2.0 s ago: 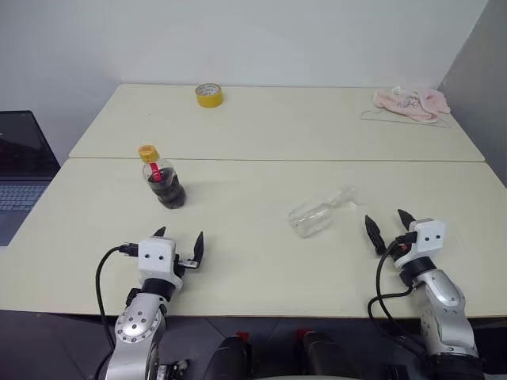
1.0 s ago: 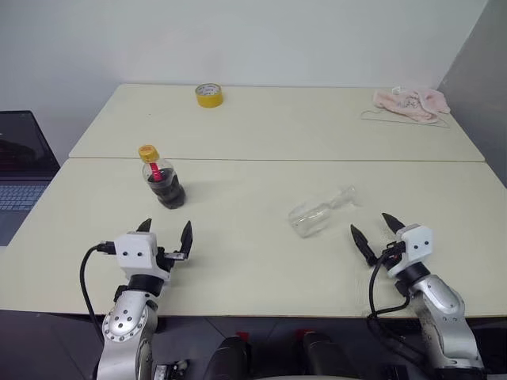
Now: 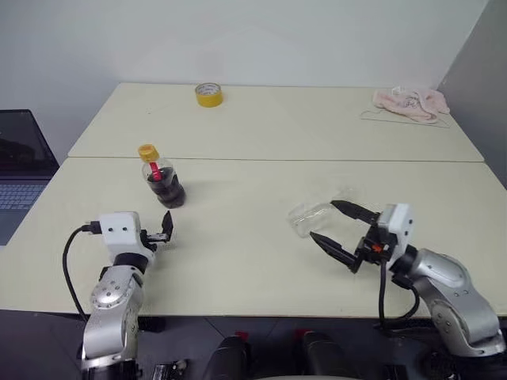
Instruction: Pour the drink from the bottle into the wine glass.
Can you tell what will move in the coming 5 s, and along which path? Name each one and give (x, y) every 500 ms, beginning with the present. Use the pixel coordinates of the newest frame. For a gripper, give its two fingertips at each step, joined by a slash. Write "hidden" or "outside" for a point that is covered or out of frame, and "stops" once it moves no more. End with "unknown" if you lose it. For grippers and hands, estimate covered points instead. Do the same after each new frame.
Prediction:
plastic bottle of dark drink: (163, 180) (163, 180) (162, 179) (161, 178) (176, 178) (213, 179) (225, 181) (227, 184) (233, 192) (238, 201) (228, 194)
yellow bottle cap: (148, 153) (148, 153) (146, 151) (146, 151) (168, 153) (213, 157) (232, 162) (237, 165) (239, 172) (241, 179) (226, 170)
left gripper: (129, 212)/(169, 210) (138, 194)/(177, 196) (145, 183)/(180, 187) (148, 177)/(183, 180) (162, 177)/(192, 180) (199, 177)/(225, 184) (212, 178)/(236, 189) (215, 180)/(239, 191) (223, 187)/(247, 199) (231, 193)/(254, 207) (221, 185)/(245, 199)
right gripper: (309, 232)/(330, 202) (285, 241)/(299, 200) (275, 231)/(288, 189) (267, 216)/(282, 175) (267, 206)/(285, 168) (256, 187)/(280, 158) (238, 178)/(263, 155) (227, 166)/(248, 151) (232, 178)/(246, 159) (238, 191)/(245, 166) (234, 204)/(243, 152)

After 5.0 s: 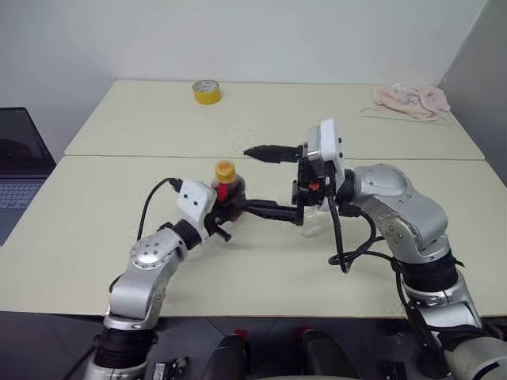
plastic bottle of dark drink: (228, 194) (206, 184) (211, 181) (214, 181) (222, 187) (237, 214) (237, 216) (228, 205) (220, 193) (219, 191) (216, 190)
yellow bottle cap: (226, 170) (214, 165) (219, 162) (223, 161) (232, 168) (244, 197) (243, 199) (234, 186) (225, 172) (225, 170) (220, 168)
left gripper: (221, 185)/(245, 199) (194, 181)/(219, 191) (199, 178)/(223, 188) (202, 177)/(226, 187) (211, 181)/(235, 193) (237, 203)/(255, 220) (237, 206)/(254, 223) (222, 198)/(243, 211) (207, 189)/(231, 199) (206, 188)/(230, 197) (203, 186)/(228, 196)
right gripper: (234, 204)/(243, 152) (214, 170)/(242, 143) (211, 168)/(240, 145) (211, 165)/(231, 151) (221, 174)/(235, 158) (237, 207)/(239, 187) (235, 210)/(240, 185) (224, 192)/(240, 165) (214, 175)/(239, 146) (217, 174)/(244, 142) (236, 174)/(261, 145)

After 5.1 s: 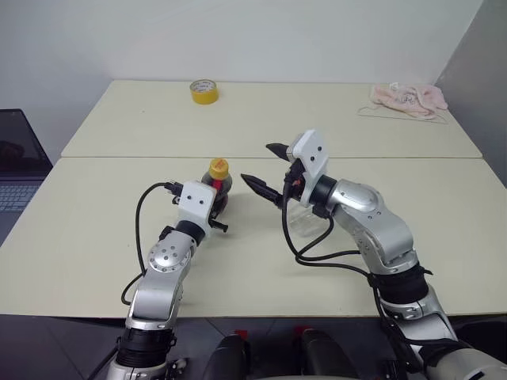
right gripper: (240, 174)/(265, 146) (207, 172)/(233, 140) (219, 174)/(245, 143) (233, 176)/(258, 146) (227, 176)/(252, 147) (211, 174)/(238, 145) (219, 173)/(246, 146) (246, 176)/(271, 151) (227, 178)/(252, 154) (211, 175)/(237, 155) (216, 166)/(230, 155)

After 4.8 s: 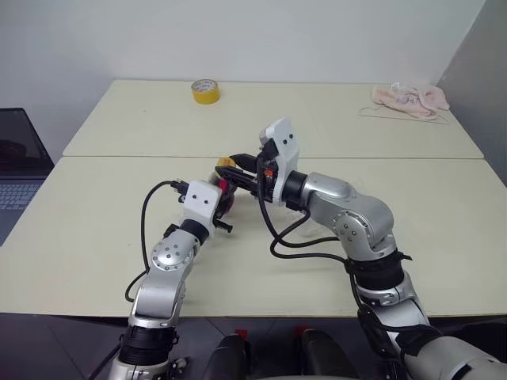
plastic bottle of dark drink: (221, 188) (223, 186) (226, 191) (231, 190) (237, 189) (199, 184) (170, 184) (164, 184) stops
yellow bottle cap: (226, 166) (227, 161) (281, 176) (330, 201) (378, 226) (376, 226) hidden hidden hidden hidden hidden
left gripper: (208, 185)/(233, 195) (210, 183)/(234, 192) (214, 186)/(238, 197) (220, 184)/(245, 195) (227, 181)/(251, 193) (185, 183)/(212, 187) (153, 183)/(182, 186) (145, 193)/(177, 196) (140, 206)/(177, 208) (147, 221)/(185, 225) (204, 208)/(233, 227)
right gripper: (215, 168)/(229, 156) (218, 163)/(231, 153) (273, 180)/(284, 169) (320, 205)/(333, 194) (367, 229)/(382, 218) (322, 214)/(340, 183) (251, 210)/(267, 174) (241, 213)/(257, 176) (249, 218)/(264, 179) (273, 225)/(285, 185) (310, 216)/(323, 181)

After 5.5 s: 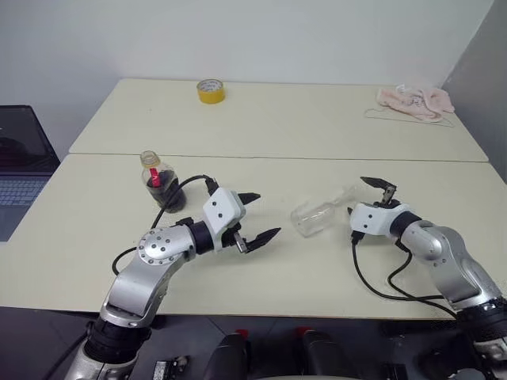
clear wine glass: (322, 213) (322, 213) (313, 203) (312, 202) (271, 196) (254, 200) (260, 197) (267, 196) stops
left gripper: (261, 196)/(281, 228) (262, 194)/(282, 225) (259, 193)/(281, 223) (231, 196)/(256, 221) (226, 218)/(250, 244) (226, 223)/(248, 251) (225, 219)/(247, 246) (227, 215)/(249, 242) (222, 207)/(246, 232) (190, 212)/(223, 229) (148, 205)/(188, 211)
right gripper: (348, 208)/(360, 177) (338, 202)/(349, 172) (333, 196)/(336, 180) (331, 197)/(333, 186) (285, 210)/(290, 200) (262, 218)/(270, 211) (261, 220)/(274, 207) (258, 225)/(280, 203) (271, 231)/(288, 204) (291, 245)/(306, 210) (291, 256)/(303, 217)

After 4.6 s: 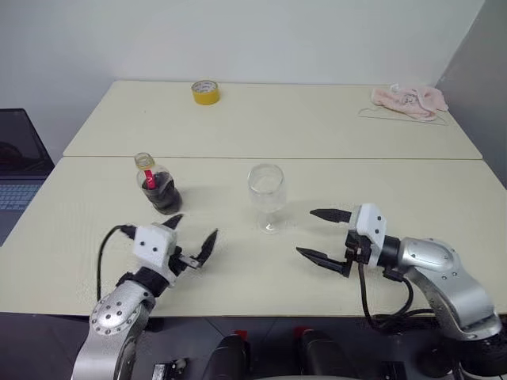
plastic bottle of dark drink: (162, 185) (162, 185) (160, 184) (159, 182) (160, 181) (165, 182) (182, 172) (210, 150) (226, 138) (234, 142) (236, 139)
left gripper: (183, 214)/(218, 229) (145, 202)/(185, 208) (137, 189)/(175, 196) (141, 185)/(175, 191) (147, 181)/(178, 187) (151, 180)/(178, 186) (168, 170)/(195, 177) (198, 148)/(221, 159) (212, 133)/(231, 151) (221, 127)/(233, 150) (230, 126)/(235, 150)
right gripper: (295, 248)/(310, 211) (290, 257)/(301, 218) (286, 250)/(298, 210) (287, 235)/(301, 195) (289, 229)/(303, 188) (292, 219)/(309, 178) (299, 215)/(316, 174) (301, 209)/(321, 170) (291, 203)/(312, 165) (279, 209)/(299, 169) (279, 213)/(298, 174)

